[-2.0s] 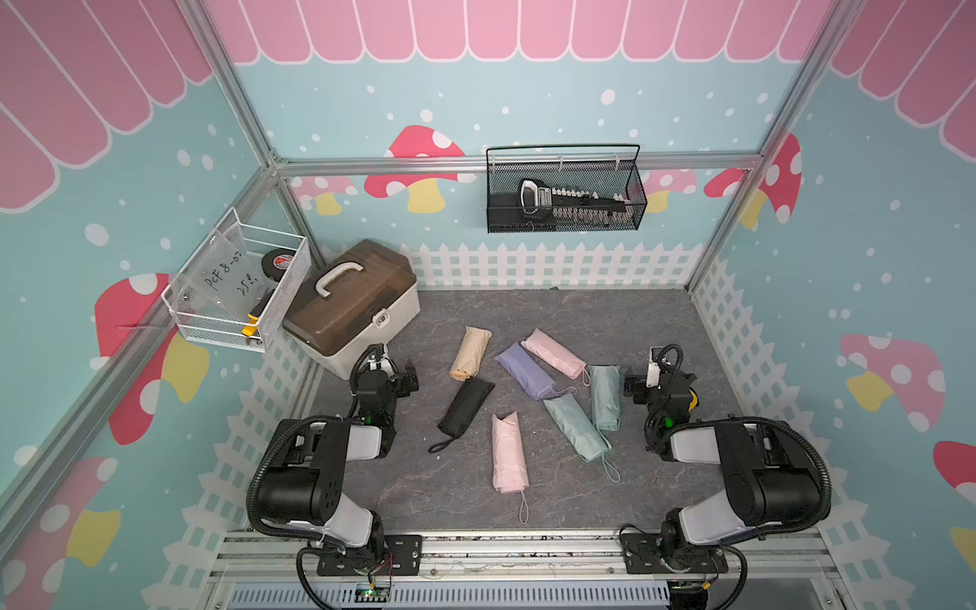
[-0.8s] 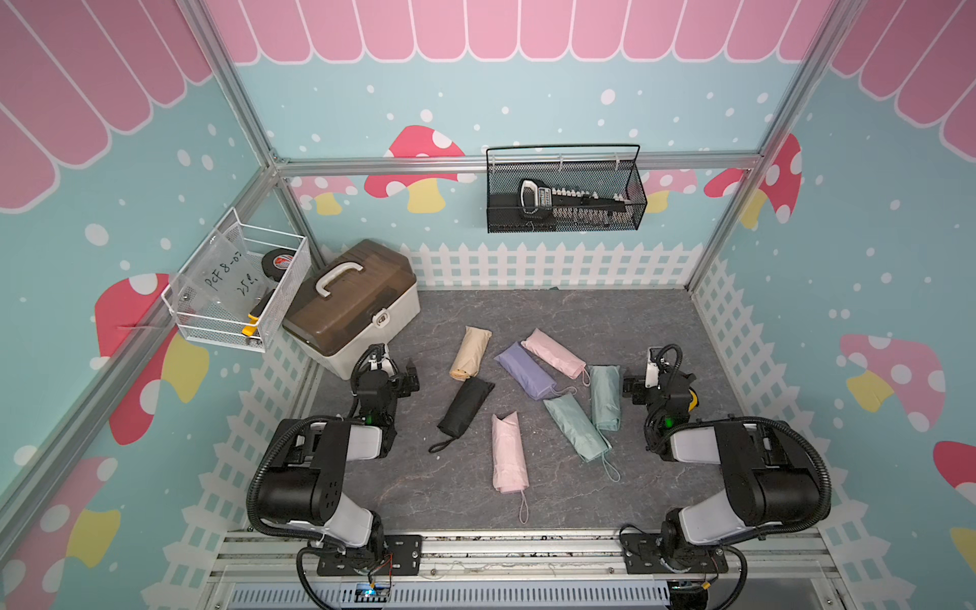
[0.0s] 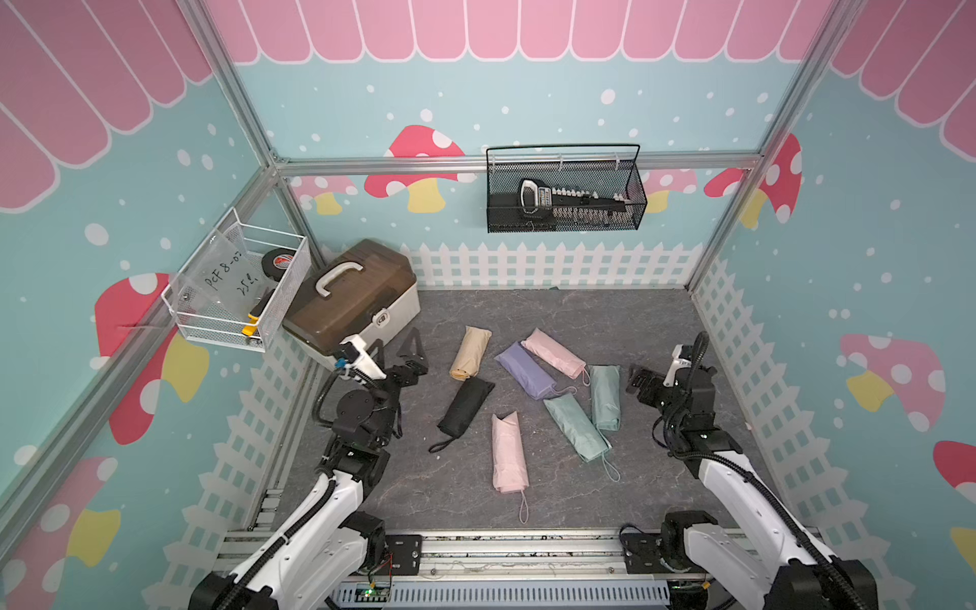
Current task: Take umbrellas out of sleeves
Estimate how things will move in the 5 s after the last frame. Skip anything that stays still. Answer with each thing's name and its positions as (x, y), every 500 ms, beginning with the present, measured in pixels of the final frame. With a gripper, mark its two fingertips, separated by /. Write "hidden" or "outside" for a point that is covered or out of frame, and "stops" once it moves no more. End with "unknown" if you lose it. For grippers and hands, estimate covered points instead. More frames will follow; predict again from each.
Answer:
robot's left gripper: (380, 340)/(415, 331) (476, 377)/(509, 383) (472, 395)/(507, 399) (469, 405)/(507, 407) (478, 444)/(512, 448) (497, 444)/(531, 450) (489, 445)/(522, 451) (491, 451)/(515, 452) (490, 446)/(508, 441) (497, 440)/(512, 428) (511, 440)/(522, 425)
robot's right gripper: (632, 364)/(668, 378) (629, 400)/(661, 412) (629, 408)/(663, 421) stops

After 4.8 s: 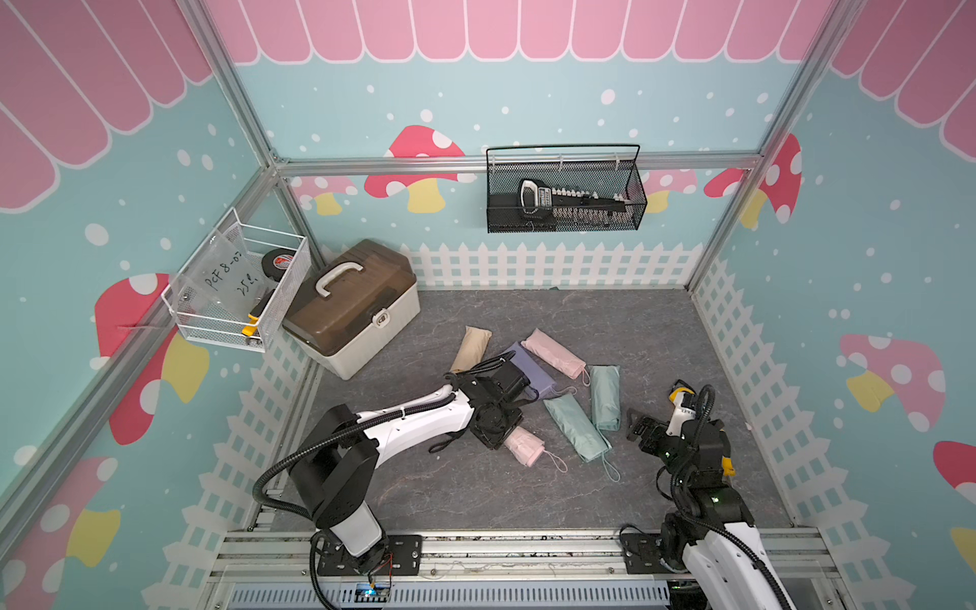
pink umbrella sleeve: (506, 436) (520, 436) (516, 443) (515, 444) (515, 444) (515, 444) (516, 445) stops
robot's left gripper: (501, 439)/(514, 424) (515, 441)/(526, 425) (504, 455)/(528, 427) (489, 422)/(517, 407) (462, 422)/(492, 416) (485, 411)/(512, 407) (494, 417)/(518, 412) (494, 431)/(517, 426) (473, 429)/(500, 426) (463, 436)/(489, 436) (464, 438)/(490, 438)
robot's right gripper: (629, 411)/(663, 423) (630, 410)/(663, 422) (630, 410)/(663, 422) (628, 413)/(661, 426) (627, 413)/(661, 426) (626, 414)/(659, 428) (626, 414)/(659, 427) (624, 415)/(657, 427) (603, 416)/(625, 423) (572, 427)/(581, 430) (557, 433)/(568, 435)

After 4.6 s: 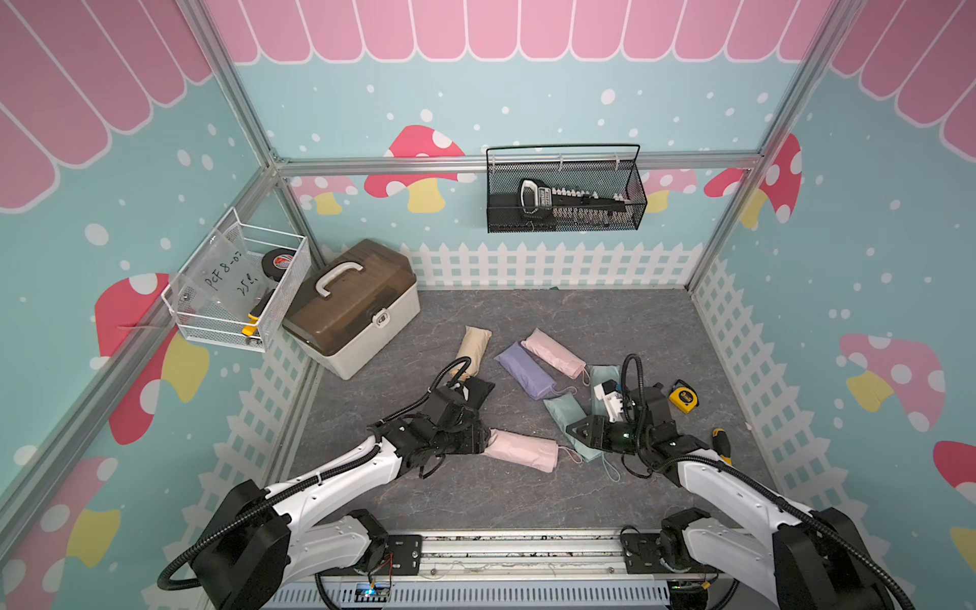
teal sleeved umbrella: (576, 425) (584, 423) (592, 420) stops
robot's left gripper: (463, 436)/(489, 435) (464, 440)/(489, 440) (468, 441)/(490, 441) (486, 441)/(499, 451) (485, 449)/(500, 461) (486, 441)/(500, 454) (473, 419)/(493, 422) (476, 456)/(494, 440) (484, 467)/(499, 449) (491, 454)/(502, 439) (481, 447)/(496, 430)
robot's right gripper: (567, 429)/(576, 431) (560, 431)/(572, 432) (574, 430)/(588, 430) (574, 437)/(589, 435) (575, 440)/(590, 438) (572, 441)/(587, 439) (572, 445)/(587, 443) (574, 448)/(589, 447) (574, 448)/(589, 447) (574, 448)/(589, 448) (572, 461)/(585, 459)

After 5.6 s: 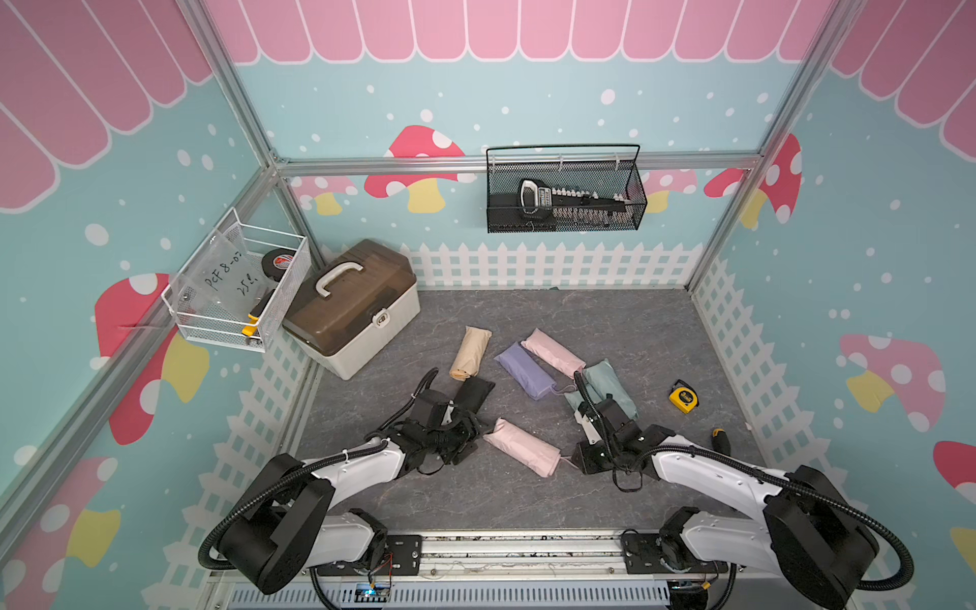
pink umbrella sleeve: (525, 448) (525, 448) (525, 448) (525, 448) (525, 448) (524, 448) (522, 448) (517, 446) (505, 442) stops
robot's left gripper: (477, 446)/(492, 428) (476, 446)/(490, 427) (477, 445)/(490, 426) (477, 447)/(490, 428) (480, 443)/(489, 429) (496, 434)/(498, 431) (493, 439)/(493, 438) (486, 438)/(487, 437) (470, 432)/(471, 432) stops
robot's right gripper: (573, 461)/(583, 459) (564, 458)/(580, 453) (568, 461)/(579, 458) (570, 461)/(571, 461) (571, 462)/(572, 462) (570, 461)/(571, 461) (580, 460)/(580, 460) (589, 459)/(589, 459) (592, 463)/(593, 463) (574, 463)/(591, 457) (546, 468)/(572, 446)

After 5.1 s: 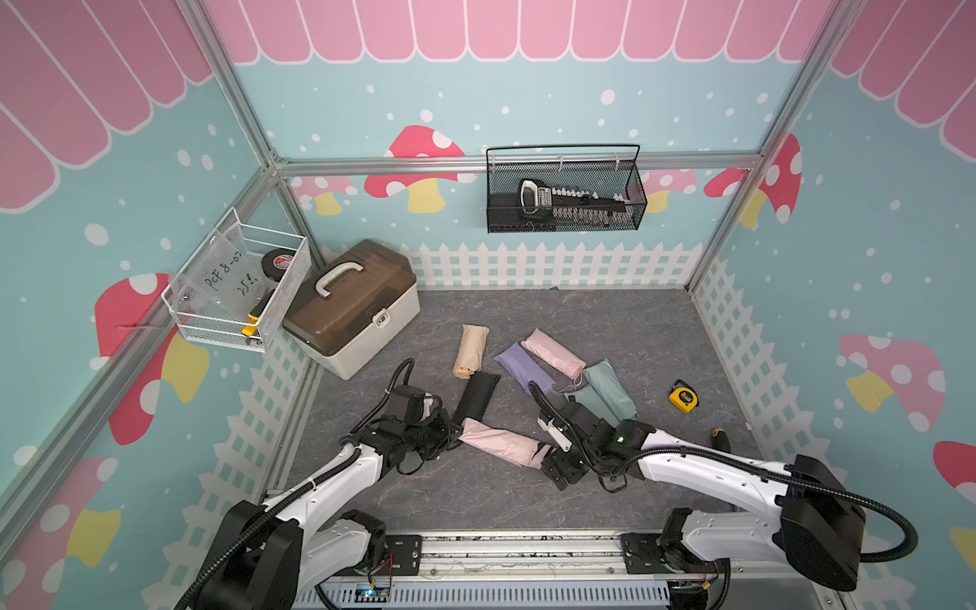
pink umbrella sleeve: (499, 442) (497, 442) (494, 441) (483, 439) (454, 407) (416, 401) (395, 392) (388, 393) (381, 389) (389, 379) (393, 374)
pink folded umbrella: (535, 453) (534, 454) (535, 464) (538, 493) (554, 483) (534, 457) (474, 415) (461, 407) (453, 405) (452, 413) (447, 404)
robot's left gripper: (462, 432)/(463, 431) (462, 431)/(463, 430) (461, 430)/(462, 429) (456, 420)/(457, 419) (428, 387)/(429, 386) (392, 384)/(393, 383) (364, 385)/(365, 384) (362, 396)/(362, 394) (350, 403)/(350, 402) (363, 398)/(362, 393) (367, 395)/(364, 372)
robot's right gripper: (545, 471)/(572, 447) (529, 471)/(552, 441) (531, 472)/(540, 460) (537, 506)/(545, 493) (551, 500)/(561, 488) (529, 471)/(540, 460) (472, 427)/(482, 417) (446, 403)/(456, 394) (452, 417)/(462, 408) (450, 427)/(459, 418) (446, 414)/(454, 403)

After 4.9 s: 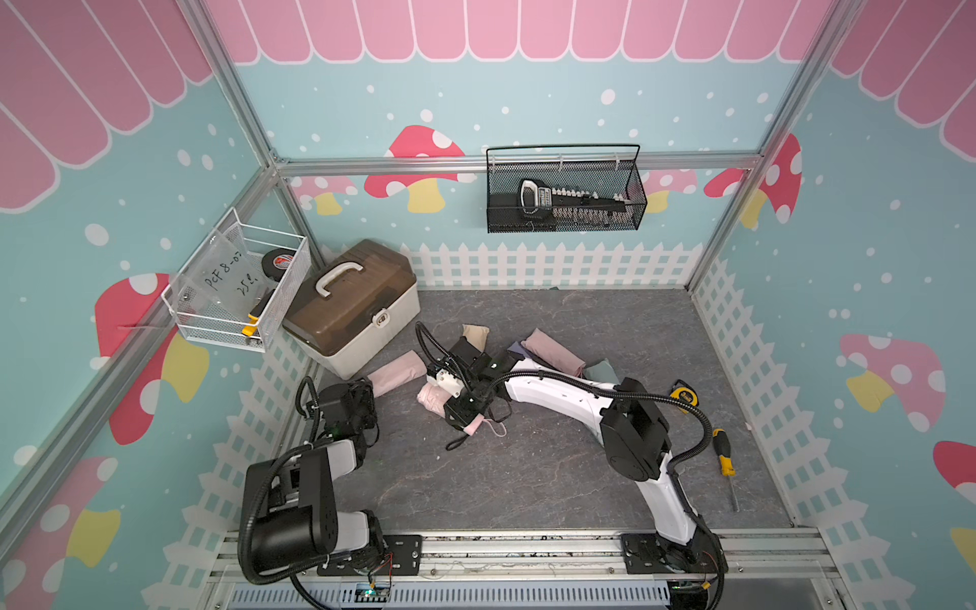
pink folded umbrella: (450, 407) (432, 404) (414, 412) (407, 406) (404, 400) stops
black sleeved umbrella: (474, 401) (474, 401) (474, 401) (474, 401) (474, 401) (474, 401) (474, 401) (477, 405) (498, 424) (520, 450) (503, 450)
robot's left gripper: (369, 400)/(365, 378) (354, 380)/(358, 356) (348, 381)/(356, 356) (348, 384)/(357, 359) (348, 384)/(357, 359) (383, 382)/(392, 362) (390, 378)/(399, 360) (392, 382)/(401, 364) (396, 384)/(404, 366) (430, 391)/(442, 377) (446, 401)/(458, 392)
robot's right gripper: (449, 420)/(458, 410) (446, 417)/(445, 402) (420, 413)/(414, 399) (413, 407)/(406, 390) (414, 409)/(405, 383) (436, 378)/(452, 344) (449, 369)/(481, 367) (459, 379)/(488, 384) (487, 411)/(503, 408) (497, 447)/(507, 436) (496, 438)/(507, 417)

